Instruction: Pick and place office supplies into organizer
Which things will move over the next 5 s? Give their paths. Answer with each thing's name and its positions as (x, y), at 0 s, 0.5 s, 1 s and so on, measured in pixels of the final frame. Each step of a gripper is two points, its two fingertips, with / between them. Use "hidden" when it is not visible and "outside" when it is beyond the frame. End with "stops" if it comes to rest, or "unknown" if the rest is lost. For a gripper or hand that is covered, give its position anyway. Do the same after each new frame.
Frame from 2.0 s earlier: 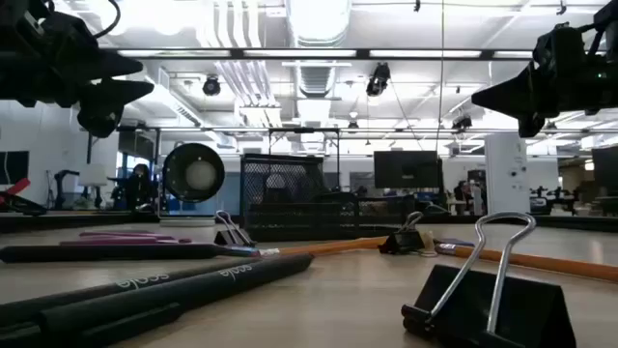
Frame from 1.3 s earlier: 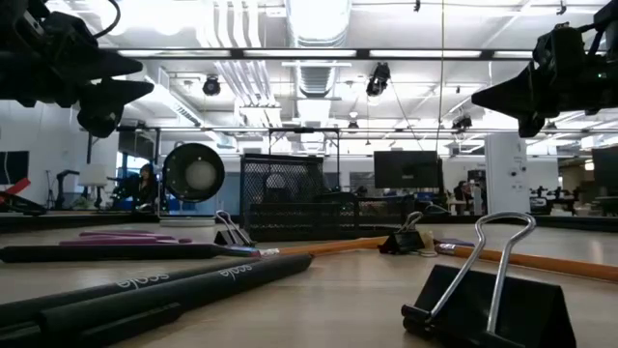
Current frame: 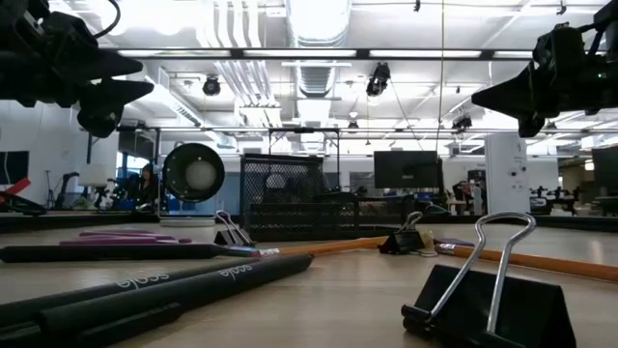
robot's left gripper: (149, 97)/(140, 82) (149, 97)/(140, 82) (150, 97)/(141, 84) (142, 67)/(125, 58) (134, 65)/(113, 58) stops

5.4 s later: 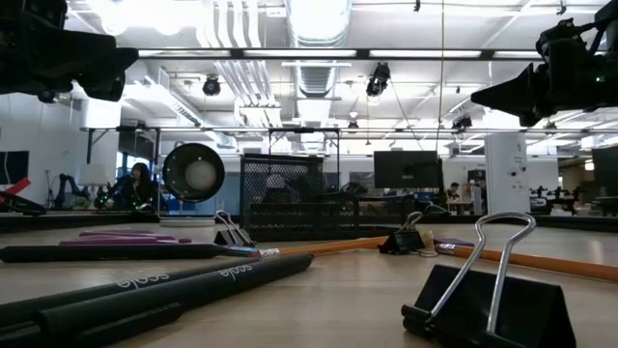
robot's left gripper: (134, 66)/(113, 58) (134, 65)/(113, 59) outside outside (131, 2)/outside stops

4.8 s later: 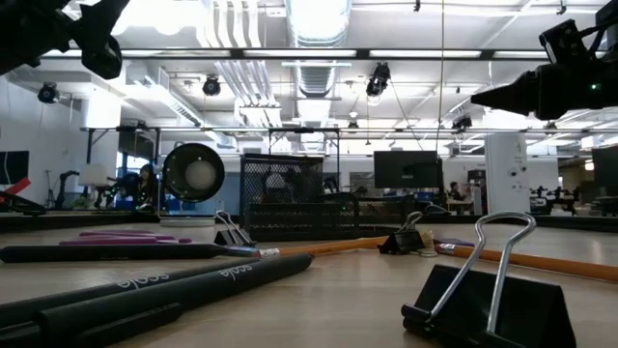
robot's left gripper: (131, 0)/outside (131, 0)/outside (131, 0)/outside outside outside (142, 12)/outside (153, 24)/(149, 2) outside (250, 22)/outside outside (174, 62)/(171, 49)
robot's right gripper: (470, 100)/(470, 100) (470, 100)/(470, 100) (470, 100)/(470, 100) (470, 100)/(470, 100) (470, 102)/(470, 102) (471, 102)/(471, 102) (471, 104)/(471, 104) (480, 38)/(480, 38) (472, 45)/(472, 46) (418, 32)/(418, 33) (416, 88)/(416, 89)

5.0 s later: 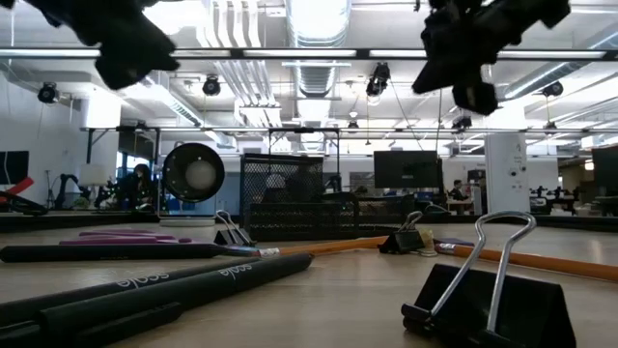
pink-handled scissors: (154, 242) (154, 242) (154, 242) (154, 242) (154, 242) (157, 241) (162, 241) (157, 230) (151, 137) (193, 92) (209, 149)
black binder clip: (235, 233) (235, 233) (235, 233) (235, 233) (235, 233) (235, 233) (237, 232) (242, 232) (248, 231) stops
robot's left gripper: (174, 62)/(171, 49) (132, 117)/(124, 112) (108, 172)/(78, 169) (110, 169)/(81, 165) (126, 201)/(96, 209) (122, 233)/(94, 244) (108, 262)/(97, 267) (100, 261)/(93, 265) (119, 131)/(114, 133) (188, 75)/(185, 77) (202, 101)/(202, 101)
robot's right gripper: (416, 88)/(416, 89) (458, 86)/(458, 87) (474, 97)/(474, 106) (451, 103)/(449, 124) (450, 93)/(447, 106) (449, 94)/(446, 107) (449, 94)/(446, 107) (448, 94)/(447, 107) (436, 97)/(438, 104) (429, 80)/(436, 85) (430, 72)/(439, 80)

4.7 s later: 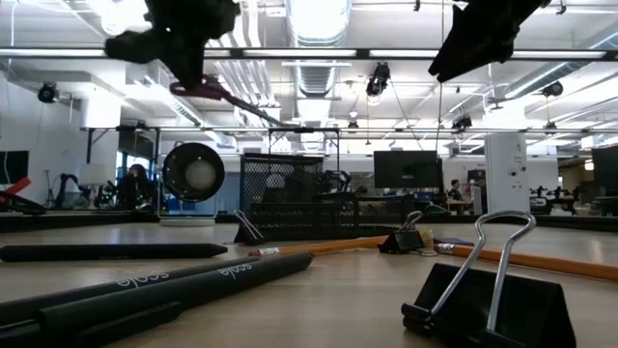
pink-handled scissors: (220, 98) (201, 184) (181, 226) (181, 226) (181, 226) (181, 226) (181, 226) (169, 227) (157, 228) stops
white desk lamp: (191, 179) (191, 179) (191, 179) (191, 179) (191, 179) (199, 180) (203, 182) stops
robot's left gripper: (196, 87)/(193, 89) (211, 116)/(210, 116) (179, 72)/(179, 72) (141, 129)/(139, 132) (166, 148)/(171, 146) (157, 199)/(154, 203) (159, 222)/(154, 226) (147, 223)/(143, 227) (129, 228)/(123, 232) (125, 232)/(123, 234) (134, 162)/(134, 162)
robot's right gripper: (430, 74)/(438, 81) (430, 71)/(439, 80) (433, 70)/(443, 86) (439, 71)/(446, 88) (434, 80)/(441, 96) (426, 93)/(436, 107) (427, 95)/(437, 109) stops

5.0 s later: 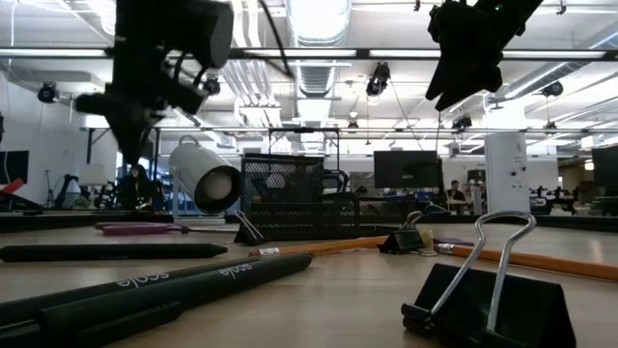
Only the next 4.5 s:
robot's left gripper: (134, 162)/(134, 162) (120, 178)/(119, 178) (128, 212)/(123, 220) (115, 231)/(106, 239) (118, 238)/(116, 240) (118, 226)/(116, 228) (134, 183)/(134, 183) (133, 176)/(135, 176) (122, 196)/(127, 201) (112, 209)/(114, 212)
robot's right gripper: (427, 100)/(436, 110) (430, 100)/(435, 109) (436, 106)/(441, 113) (430, 106)/(444, 114) (429, 106)/(443, 113) (428, 107)/(442, 113) (428, 107)/(441, 113) (422, 121)/(423, 124) (411, 138)/(408, 137) (410, 138)/(411, 138)

